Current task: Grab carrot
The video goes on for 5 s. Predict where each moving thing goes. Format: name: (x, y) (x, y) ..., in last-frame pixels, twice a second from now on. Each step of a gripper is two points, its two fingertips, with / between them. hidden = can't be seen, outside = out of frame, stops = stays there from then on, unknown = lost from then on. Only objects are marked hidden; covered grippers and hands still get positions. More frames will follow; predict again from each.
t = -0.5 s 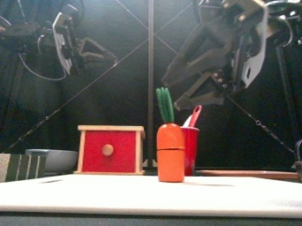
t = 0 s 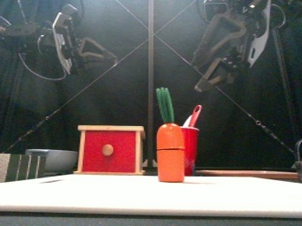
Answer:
left gripper: (117, 59)/(116, 62) (115, 62)/(114, 65) (113, 65)/(112, 68) (111, 67)/(109, 71) (109, 70)/(107, 74) (108, 71)/(106, 75) (107, 72)/(105, 76) (109, 67)/(107, 71) (118, 56)/(119, 67) (133, 65)/(137, 83) (148, 86)/(151, 102)
right gripper: (193, 65)/(196, 89) (201, 61)/(199, 87) (208, 57)/(202, 86) (218, 53)/(204, 84) (218, 53)/(203, 81) (218, 53)/(202, 81) (216, 50)/(200, 77) (209, 45)/(194, 72) (205, 48)/(192, 74) (208, 51)/(194, 76) (213, 55)/(199, 80)

